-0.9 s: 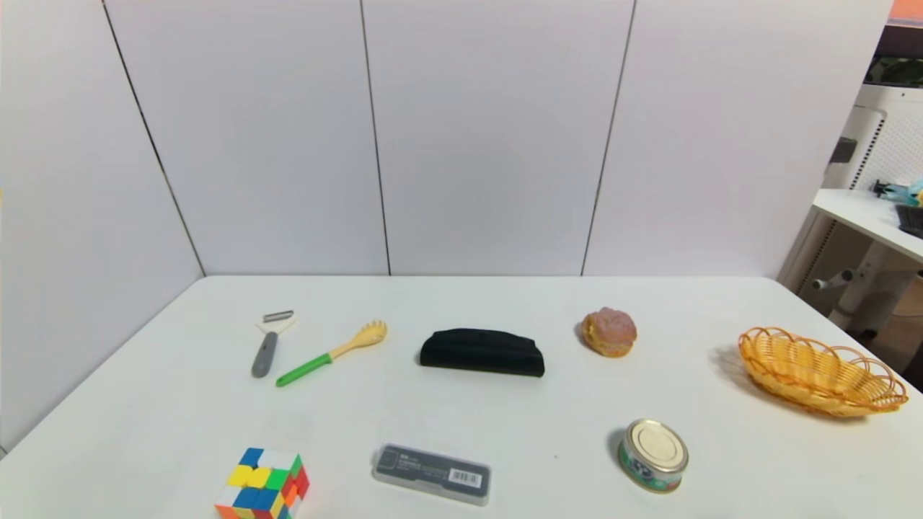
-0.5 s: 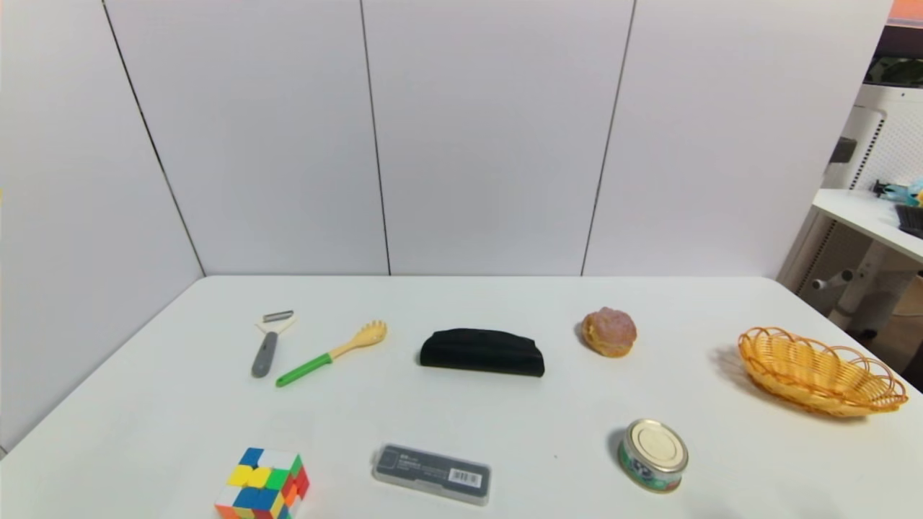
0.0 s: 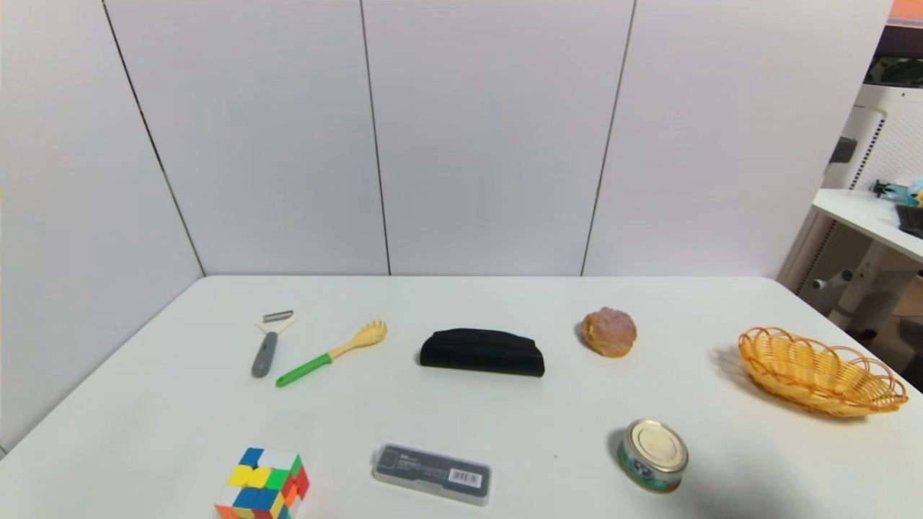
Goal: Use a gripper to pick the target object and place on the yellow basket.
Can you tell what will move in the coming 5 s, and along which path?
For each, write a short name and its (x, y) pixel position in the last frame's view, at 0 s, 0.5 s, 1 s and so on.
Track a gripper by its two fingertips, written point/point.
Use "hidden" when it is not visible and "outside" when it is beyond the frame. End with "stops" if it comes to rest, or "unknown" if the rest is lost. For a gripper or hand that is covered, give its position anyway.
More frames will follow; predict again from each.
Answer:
pink-topped cream puff: (610, 332) (610, 332) (610, 332) (610, 332) (610, 332) (609, 332) (609, 332) (621, 316) (718, 285) (802, 315) (846, 350)
black robot gripper: outside (723, 275)/(724, 270) (659, 283)/(660, 277) (609, 298)/(619, 282) (590, 313)/(608, 290) (587, 324)/(608, 302) (584, 334)/(607, 314) (601, 318)/(620, 300) (693, 285)/(710, 270) (774, 311)/(787, 298) (816, 345)/(827, 332)

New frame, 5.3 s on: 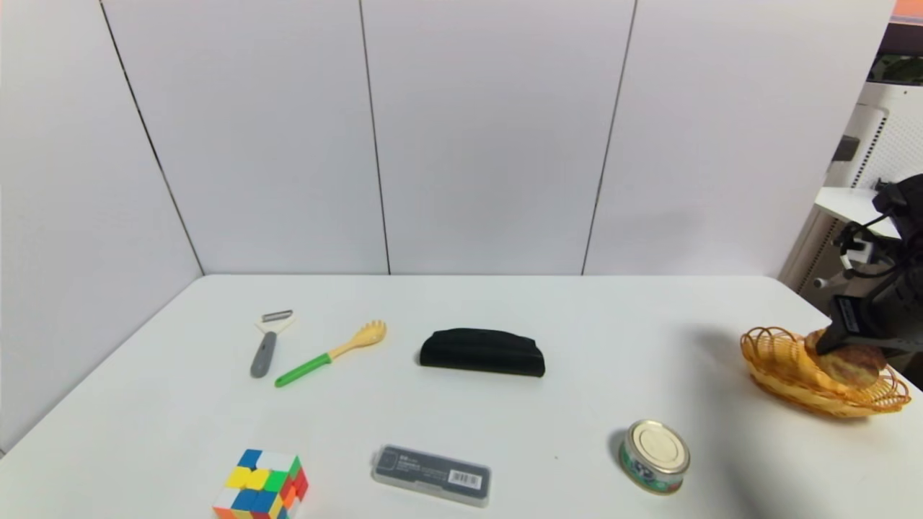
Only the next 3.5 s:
pink-topped cream puff: (847, 358) (840, 368) (813, 365) (798, 361) stops
black robot gripper: (816, 352)/(828, 339) (809, 355)/(835, 332) (815, 354)/(843, 327) (851, 372)/(881, 347) (883, 463)/(914, 441) outside outside outside

